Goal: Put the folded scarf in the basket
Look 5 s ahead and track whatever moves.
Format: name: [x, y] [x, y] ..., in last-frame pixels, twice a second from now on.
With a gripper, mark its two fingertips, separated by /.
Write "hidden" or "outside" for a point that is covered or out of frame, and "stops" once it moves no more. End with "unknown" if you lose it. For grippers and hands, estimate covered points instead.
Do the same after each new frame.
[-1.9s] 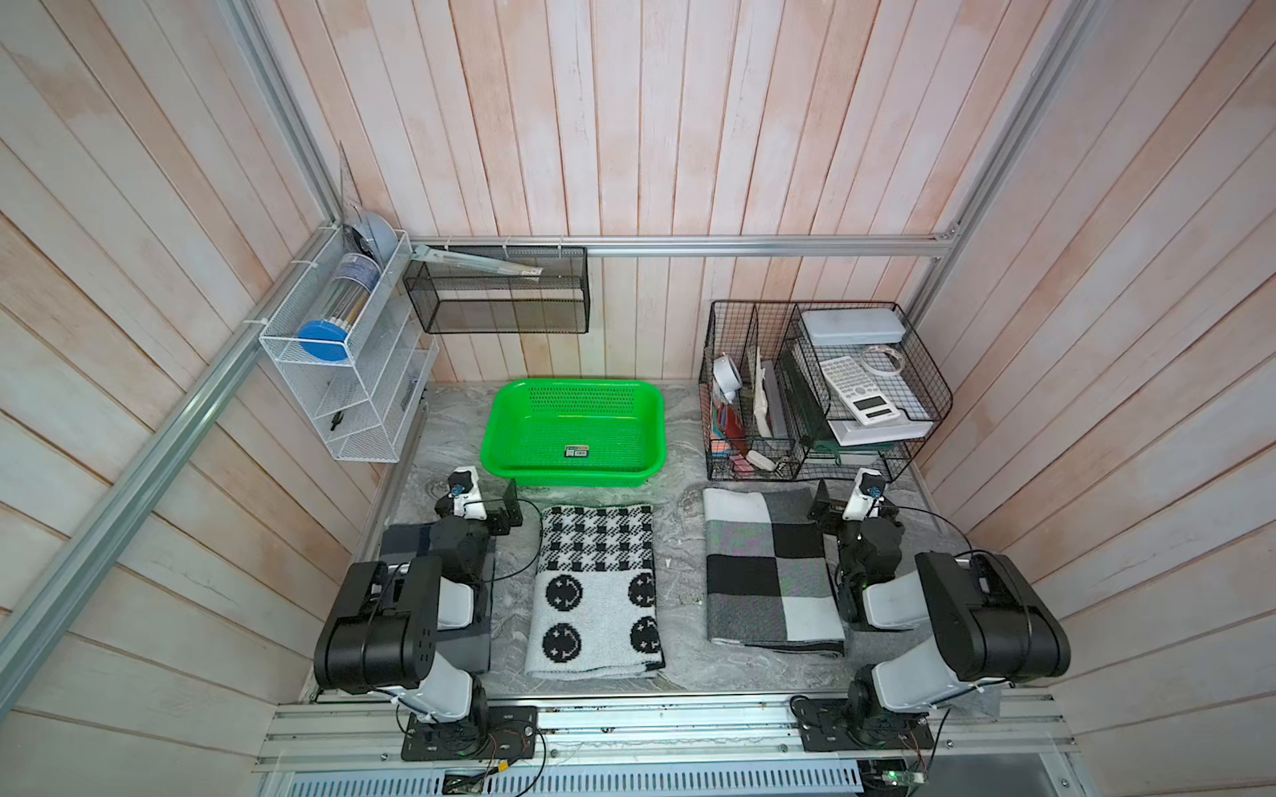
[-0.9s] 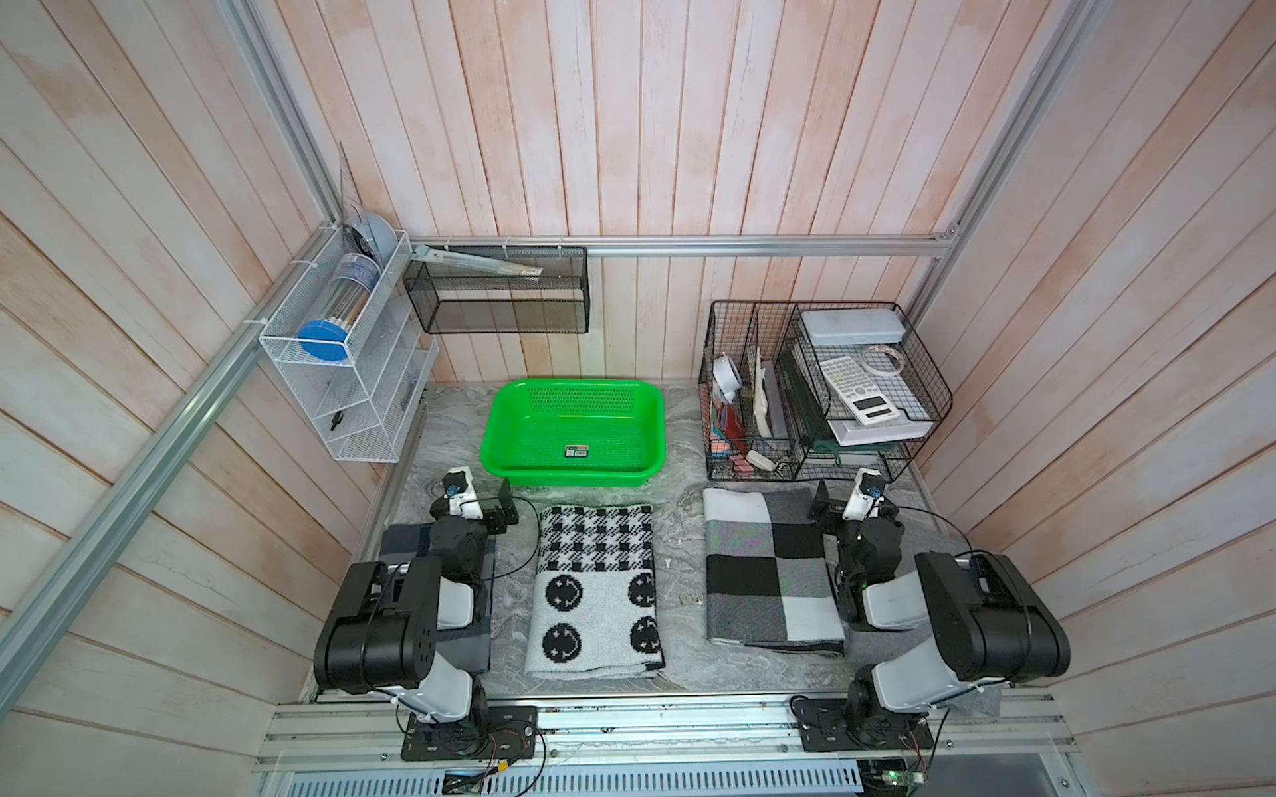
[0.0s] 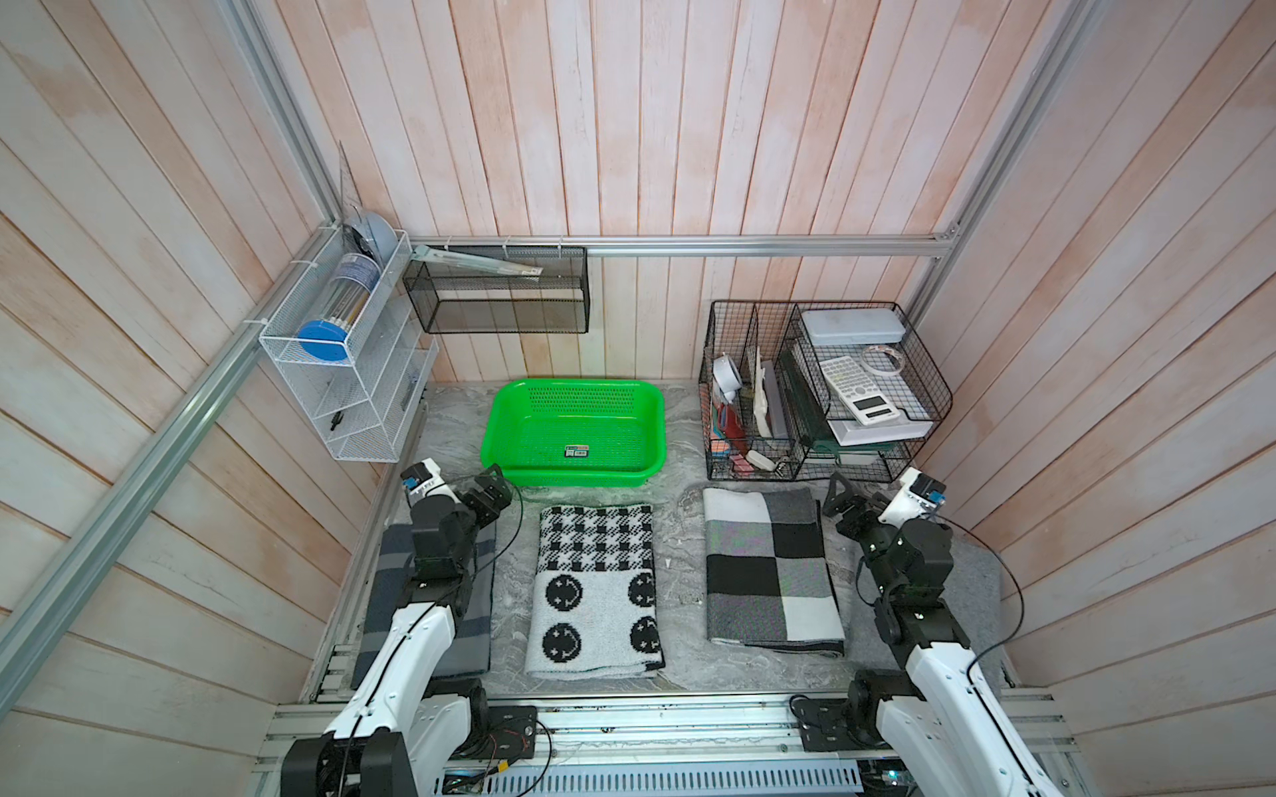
robot's left gripper: [462, 492]/[499, 467] [560, 542]/[605, 533] [529, 545]/[578, 534] [496, 554]/[546, 537] [500, 549]/[550, 531] [514, 528]/[564, 520] [520, 511]/[570, 509] [528, 508]/[578, 516] [519, 503]/[570, 508] [516, 518]/[560, 505] [504, 544]/[544, 515]
robot's right gripper: [834, 475]/[873, 496] [673, 497]/[707, 494] [622, 506]/[654, 506] [622, 522]/[645, 523] [638, 527]/[642, 527] [673, 562]/[692, 563] [652, 531]/[682, 522] [625, 540]/[649, 525] [643, 535]/[645, 534] [668, 535]/[671, 536] [651, 547]/[676, 551]

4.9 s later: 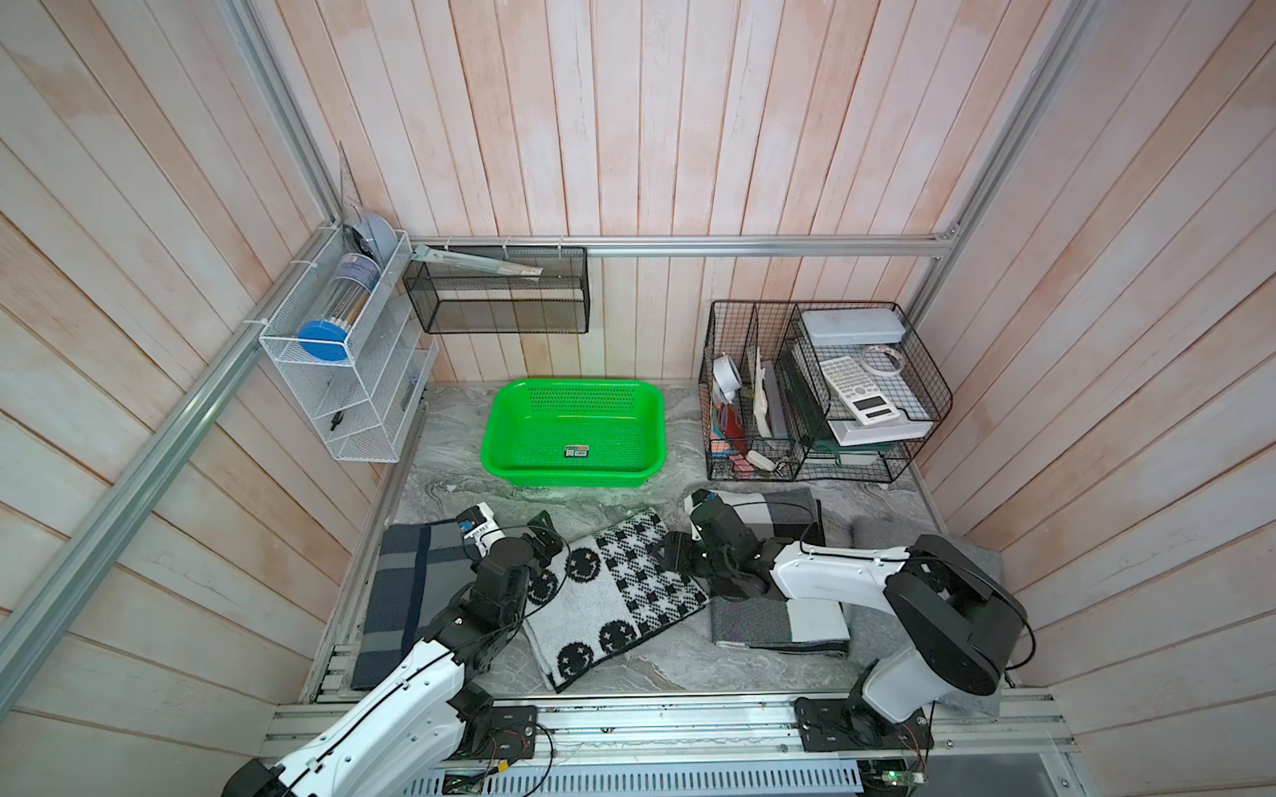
smiley and houndstooth scarf: [610, 598] [610, 595] [613, 586] [620, 570] [620, 570] [620, 570] [619, 570] [617, 571] [613, 571] [608, 552] [604, 479]
robot's left gripper: [505, 541]/[546, 514] [502, 557]/[539, 523] [499, 566]/[534, 530] [514, 564]/[550, 531] [521, 571]/[557, 541] [524, 568]/[559, 540] [528, 563]/[560, 537] [539, 553]/[560, 536] [546, 550]/[549, 548] [534, 528]/[536, 526] [526, 454]/[529, 452]
robot's right gripper: [653, 550]/[677, 555] [641, 536]/[663, 537] [680, 527]/[682, 528] [672, 540]/[693, 547] [669, 547]/[696, 554] [671, 551]/[703, 559] [665, 556]/[698, 564] [666, 559]/[683, 564] [662, 561]/[666, 561] [659, 534]/[663, 534] [672, 445]/[676, 445]

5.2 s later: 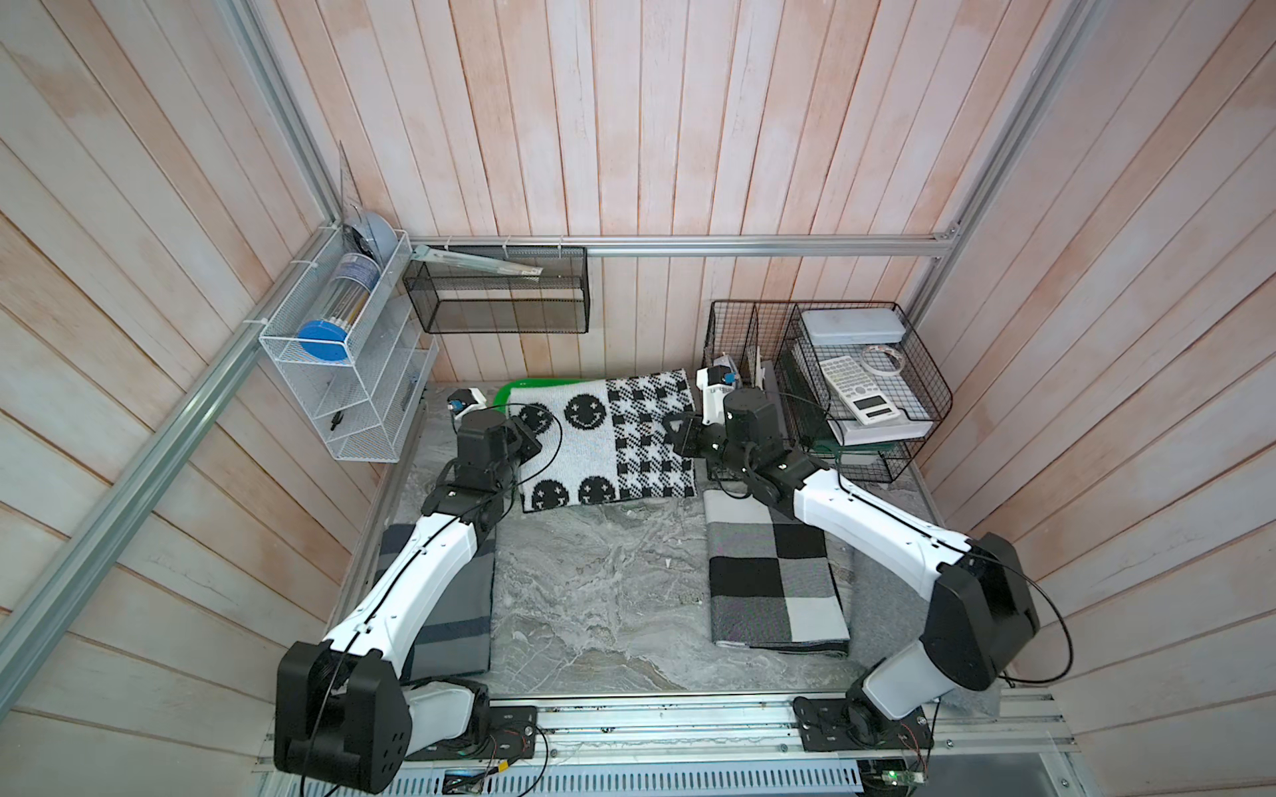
smiley and houndstooth scarf: [602, 440] [583, 410] [580, 416] [580, 425] stops
black, grey and white checked scarf: [774, 570] [774, 570] [774, 570] [774, 570] [774, 570] [774, 570] [774, 570] [774, 570] [774, 570] [774, 570] [654, 578]
robot's left gripper: [519, 425]/[522, 423] [508, 389]/[510, 387] [514, 399]/[517, 398] [514, 399]/[517, 398] [490, 382]/[522, 365] [521, 406]/[554, 387] [622, 536]/[656, 525] [679, 597]/[708, 597] [706, 610]/[726, 610] [713, 610]/[715, 611] [550, 560]/[592, 539]
robot's right gripper: [664, 419]/[668, 420] [636, 392]/[640, 392] [631, 401]/[634, 401] [627, 411]/[631, 412] [614, 407]/[641, 410] [641, 406]/[672, 407] [734, 497]/[765, 503] [769, 533]/[797, 545] [773, 543]/[801, 556] [770, 548]/[798, 561] [740, 553]/[772, 562]

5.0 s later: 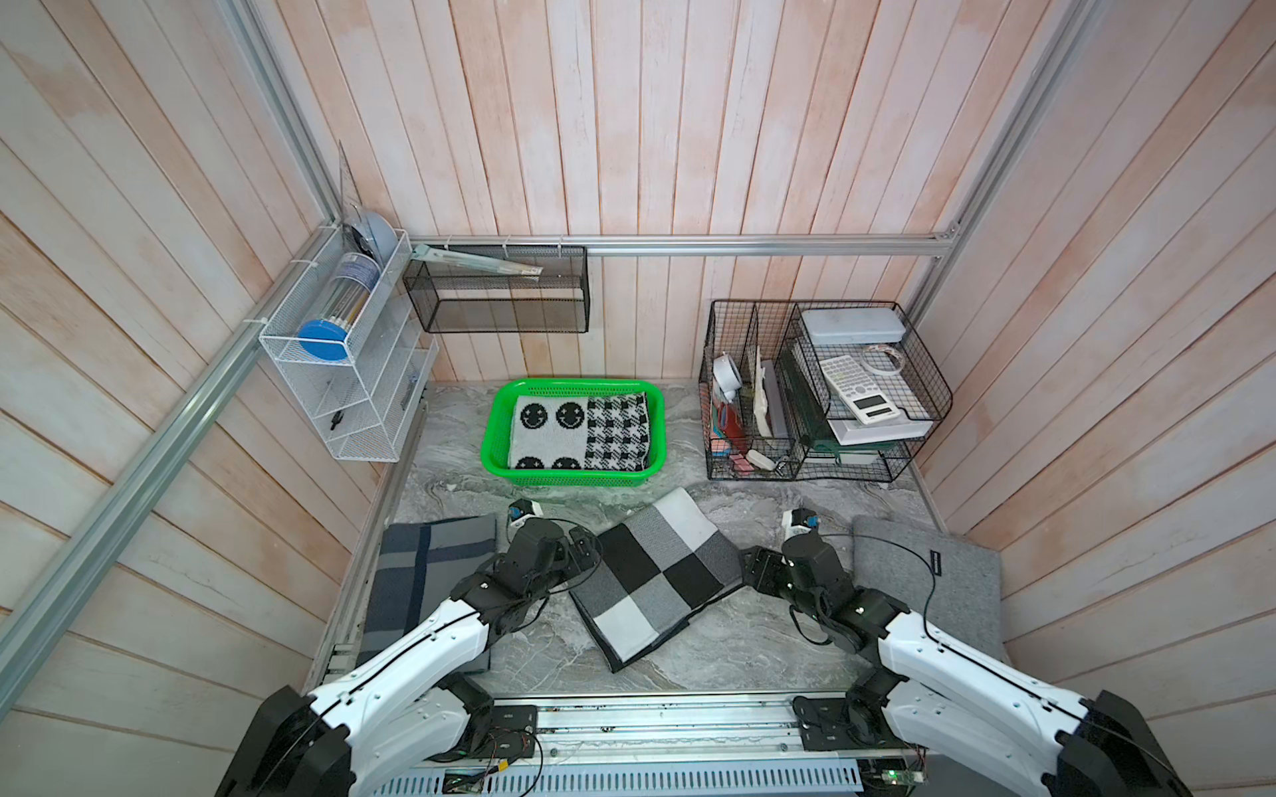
black, grey and white checked scarf: [654, 578] [654, 578] [643, 585] [644, 588] [644, 588] [644, 588] [644, 588] [642, 574] [638, 538] [615, 477] [592, 424]
robot's left gripper: [550, 560]/[592, 539] [545, 597]/[582, 569] [558, 590]/[586, 568] [569, 555]/[599, 537] [540, 558]/[576, 539] [549, 571]/[583, 553] [565, 562]/[588, 550] [585, 556]/[589, 554] [574, 527]/[577, 526] [539, 454]/[543, 452] [515, 386]/[519, 384]
robot's right gripper: [740, 553]/[772, 562] [710, 527]/[734, 531] [696, 555]/[716, 556] [712, 593]/[738, 599] [739, 549]/[764, 562] [714, 551]/[740, 562] [690, 551]/[713, 559] [698, 553]/[702, 554] [698, 522]/[702, 523] [672, 446]/[676, 447] [648, 380]/[652, 381]

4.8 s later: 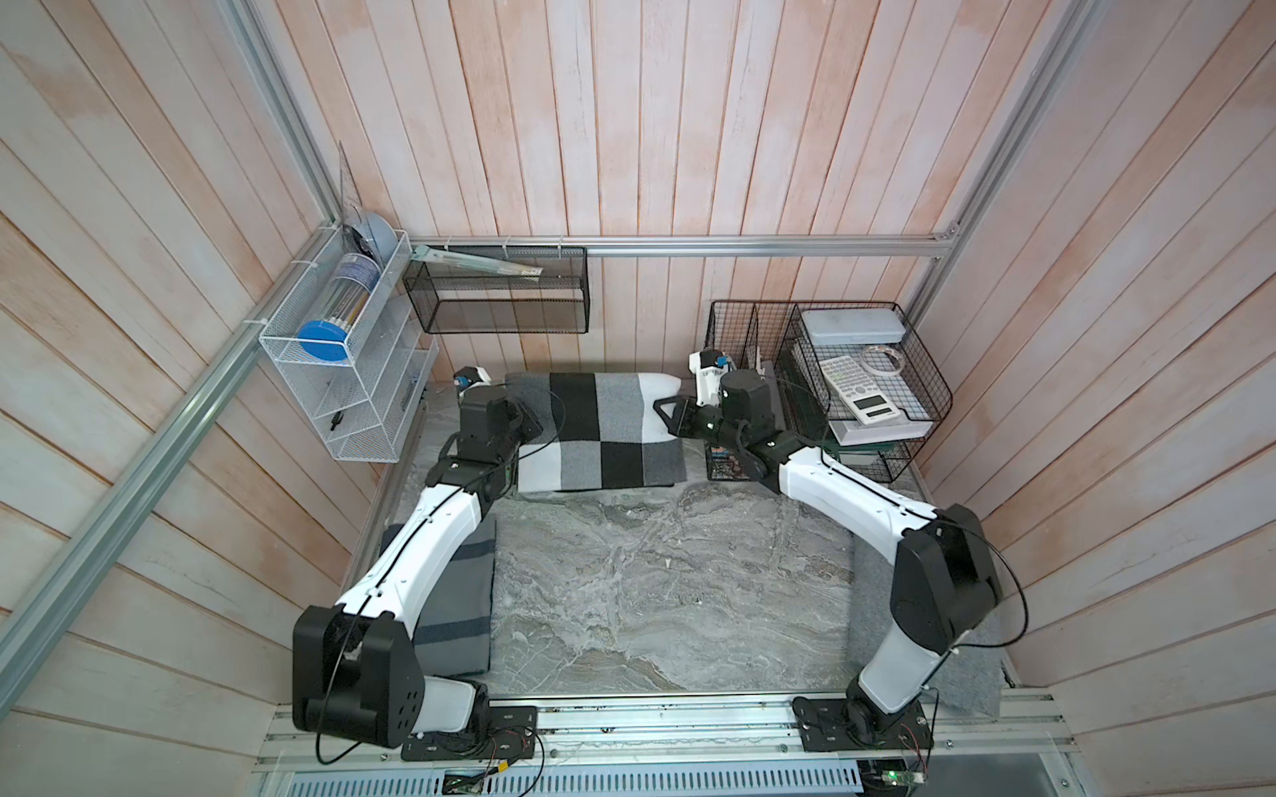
grey and navy plaid scarf: [429, 602] [429, 602] [429, 602] [429, 602] [429, 602] [429, 602] [429, 602] [431, 598] [448, 584] [511, 581] [574, 582]
robot's left gripper: [519, 408]/[523, 406] [512, 387]/[516, 385] [506, 386]/[510, 384] [494, 393]/[517, 379] [495, 415]/[529, 398] [469, 506]/[502, 480] [461, 542]/[488, 513] [470, 554]/[497, 528] [493, 533]/[495, 532] [563, 553]/[566, 552] [618, 563]/[655, 561]
robot's right gripper: [655, 402]/[659, 403] [640, 374]/[644, 375] [630, 377]/[634, 378] [624, 381]/[631, 383] [630, 399]/[654, 405] [668, 468]/[691, 473] [699, 511]/[722, 517] [702, 514]/[725, 520] [703, 517]/[726, 524] [711, 526]/[734, 533] [723, 532]/[747, 541]

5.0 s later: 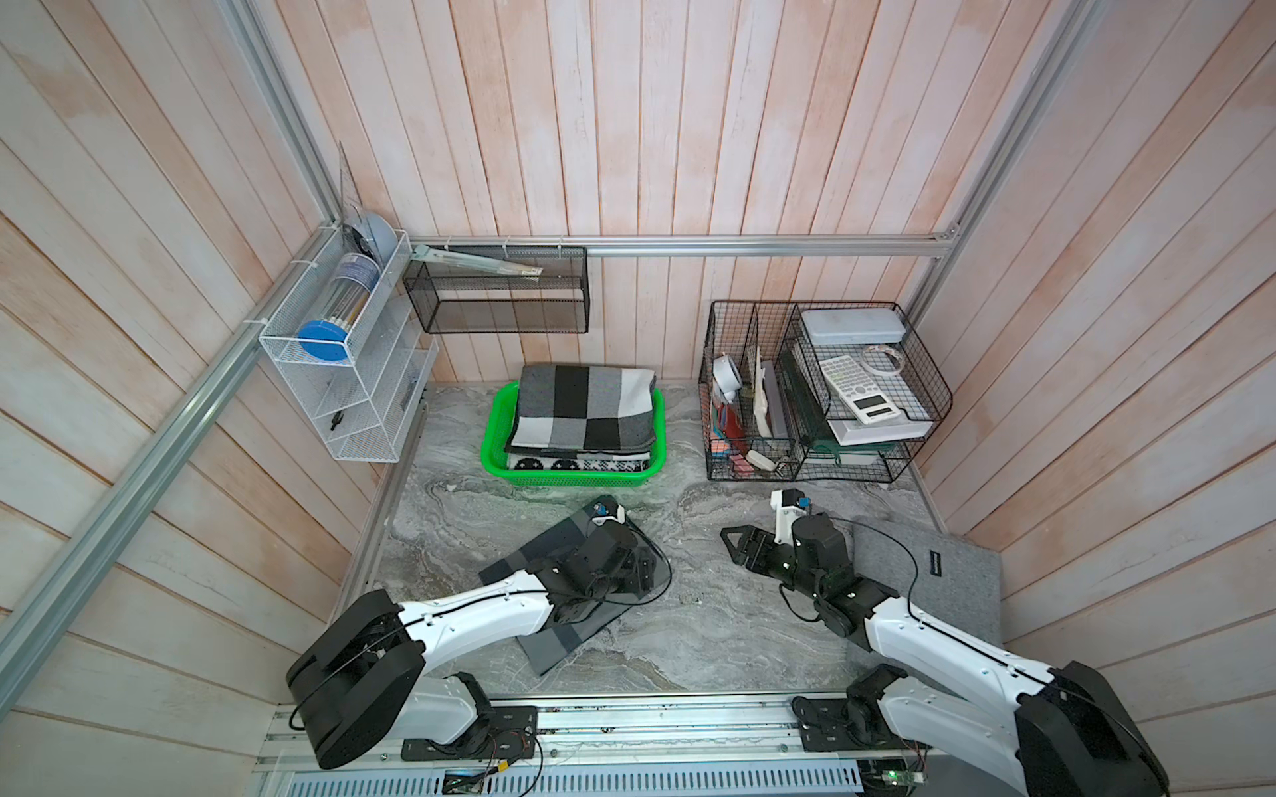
grey and navy plaid scarf: [574, 582] [574, 582] [574, 582] [603, 580] [646, 578] [666, 578] [668, 578] [666, 576] [663, 572] [661, 569] [632, 518]
robot's left gripper: [618, 563]/[655, 561] [585, 536]/[631, 537] [584, 531]/[628, 540] [588, 529]/[630, 547] [585, 510]/[629, 530] [569, 524]/[614, 523] [559, 545]/[599, 529] [574, 551]/[609, 535] [594, 546]/[611, 537] [605, 532]/[608, 531] [565, 482]/[568, 481]
robot's right gripper: [723, 532]/[747, 541] [666, 534]/[690, 536] [636, 549]/[654, 549] [659, 562]/[662, 562] [722, 575]/[725, 577] [735, 567]/[760, 579] [725, 522]/[750, 534] [716, 526]/[741, 536] [700, 527]/[720, 534] [708, 531]/[711, 532] [688, 477]/[691, 478]

